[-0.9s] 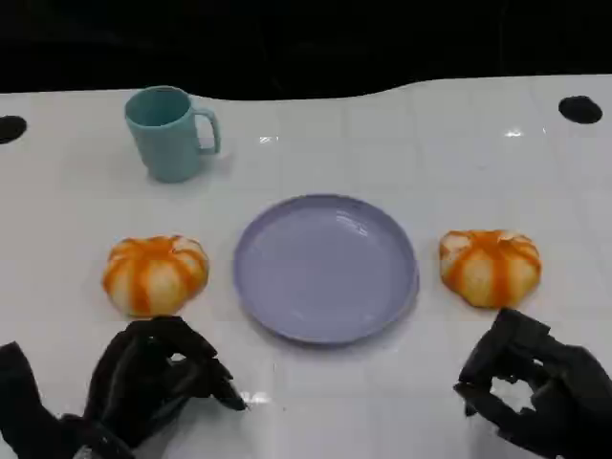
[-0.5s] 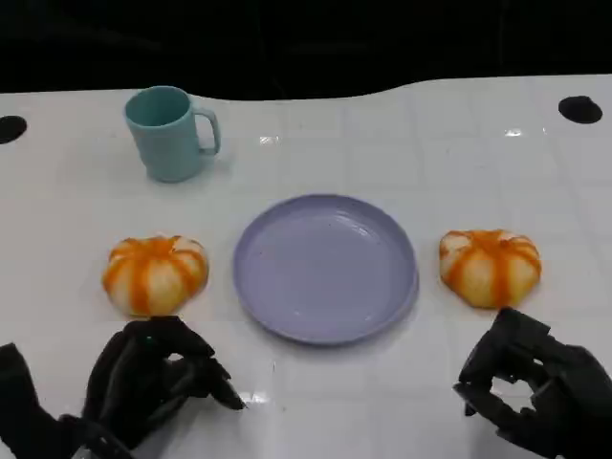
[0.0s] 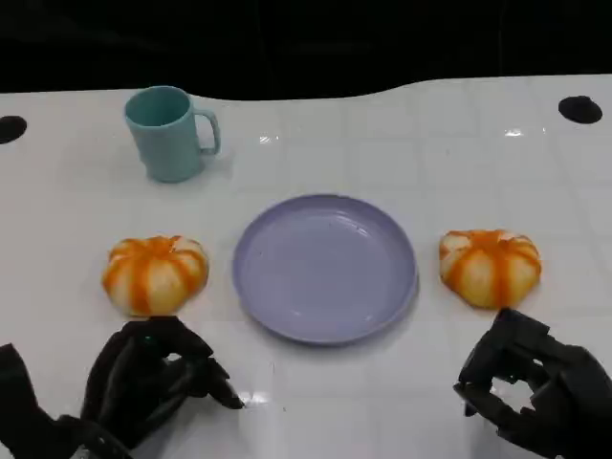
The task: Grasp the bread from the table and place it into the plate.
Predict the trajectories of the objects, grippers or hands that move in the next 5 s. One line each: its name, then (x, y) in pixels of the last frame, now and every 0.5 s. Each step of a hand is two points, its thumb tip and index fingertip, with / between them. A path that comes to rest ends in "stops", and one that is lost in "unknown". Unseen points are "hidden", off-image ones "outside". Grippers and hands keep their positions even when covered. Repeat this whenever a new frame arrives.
orange striped bread bun: (491, 268) (491, 268) (491, 268) (491, 268) (491, 268) (491, 268) (491, 268) (488, 266) (487, 258) (496, 259) (489, 250)
right robot hand: (455, 386)/(469, 413) (458, 374)/(455, 359) (461, 362)/(442, 305) (469, 353)/(442, 264) (481, 344)/(443, 240) (485, 331)/(432, 235) (496, 326)/(436, 241) (497, 322)/(438, 245) (491, 309)/(442, 233) (490, 302)/(453, 243) (477, 292)/(448, 237)

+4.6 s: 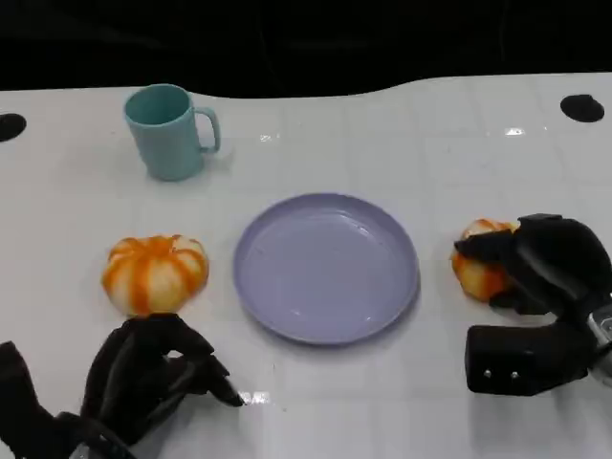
orange striped bread bun: (498, 260) (487, 248) (476, 235) (429, 240) (382, 246) (342, 259) (311, 284) (310, 290) stops
right robot hand: (490, 301)/(455, 246) (474, 290)/(446, 235) (458, 278)/(437, 225) (416, 283)/(388, 229) (373, 288)/(340, 233) (342, 288)/(307, 223) (328, 280)/(298, 193) (337, 277)/(307, 179) (379, 306)/(346, 236) (424, 351)/(407, 311) (444, 382)/(439, 361)

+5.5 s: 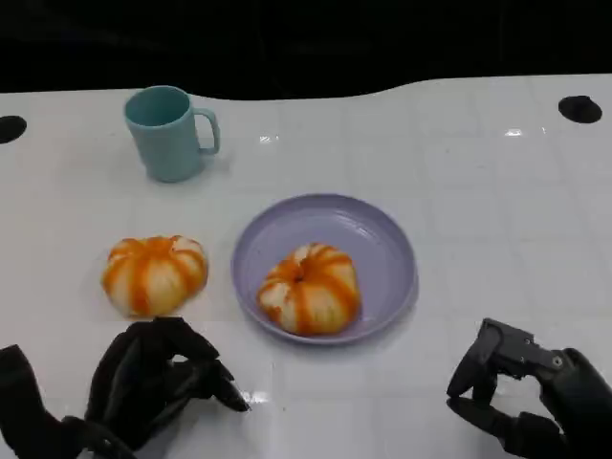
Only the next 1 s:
right robot hand: (447, 402)/(449, 393) (447, 385)/(449, 379) (444, 388)/(447, 382)

